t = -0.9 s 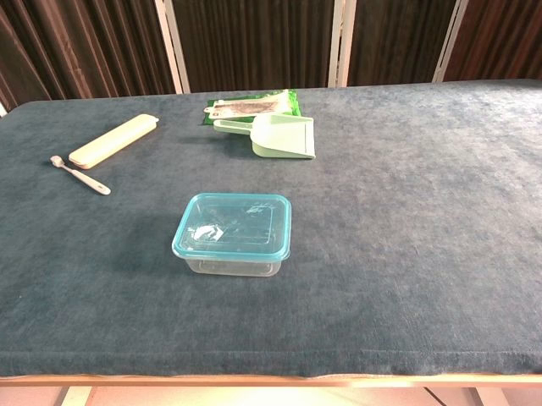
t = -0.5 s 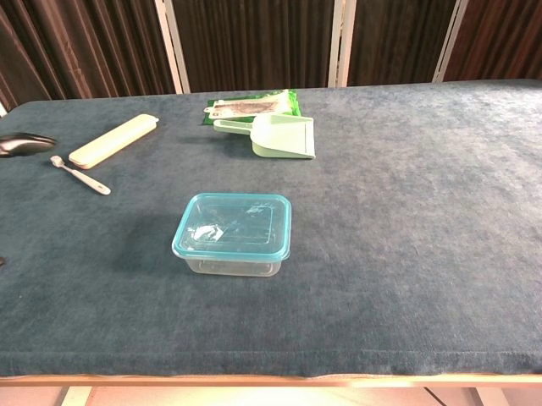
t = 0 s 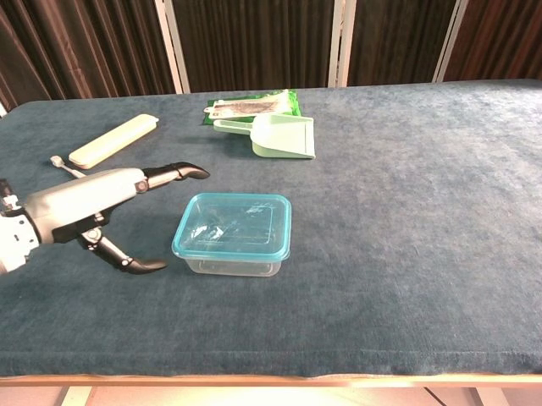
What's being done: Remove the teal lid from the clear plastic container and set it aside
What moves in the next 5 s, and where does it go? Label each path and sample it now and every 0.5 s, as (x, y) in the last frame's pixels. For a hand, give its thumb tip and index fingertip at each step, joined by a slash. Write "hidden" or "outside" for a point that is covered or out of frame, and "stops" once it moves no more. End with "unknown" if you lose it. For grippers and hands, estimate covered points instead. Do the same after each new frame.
teal plastic lid: (235, 225) (235, 224) (236, 223) (241, 227) (255, 227) (253, 217) (257, 234) (254, 234) (252, 235) stops
clear plastic container: (235, 236) (235, 234) (236, 233) (241, 237) (255, 237) (253, 228) (257, 244) (254, 243) (252, 244) stops
left robot hand: (165, 264)/(208, 175) (200, 260)/(237, 179) (206, 266)/(246, 188) (215, 268)/(251, 186) (229, 271)/(263, 183) (228, 263)/(258, 173) (232, 278)/(263, 191) (228, 277)/(261, 191) (228, 279)/(260, 191) stops
right robot hand: outside outside outside outside (540, 228)/(464, 146) (442, 240)/(390, 181) (363, 267)/(317, 216) (322, 283)/(291, 247) (301, 275)/(280, 246) (296, 274)/(274, 244) (290, 269)/(270, 237)

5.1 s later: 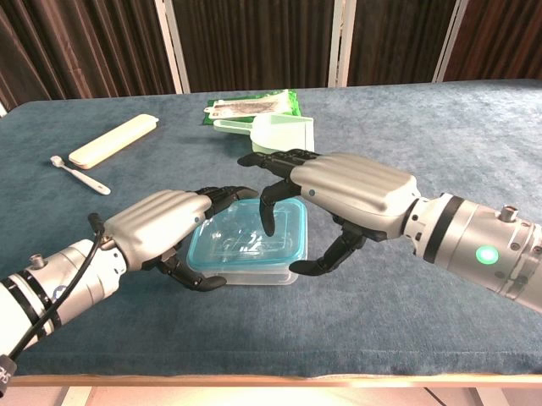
teal plastic lid: (249, 233) (245, 233) (244, 228) (240, 221) (246, 206) (259, 180) (323, 133) (396, 150) (442, 205) (456, 251) (458, 260)
clear plastic container: (249, 244) (246, 244) (246, 256) (247, 255) (253, 258) (262, 263) (257, 265) (253, 270) stops
left robot hand: (225, 281)/(257, 195) (219, 282)/(252, 195) (215, 295)/(255, 204) (215, 292)/(254, 200) (218, 289)/(255, 192) (220, 279)/(253, 176) (192, 259)/(235, 166) (113, 226)/(149, 142) (39, 205)/(62, 119) outside outside
right robot hand: (290, 267)/(270, 234) (290, 255)/(270, 221) (293, 237)/(274, 205) (278, 220)/(275, 212) (283, 196)/(281, 188) (293, 166)/(290, 154) (352, 119)/(349, 107) (422, 133)/(418, 124) (470, 189)/(431, 164) (529, 233)/(477, 182) outside

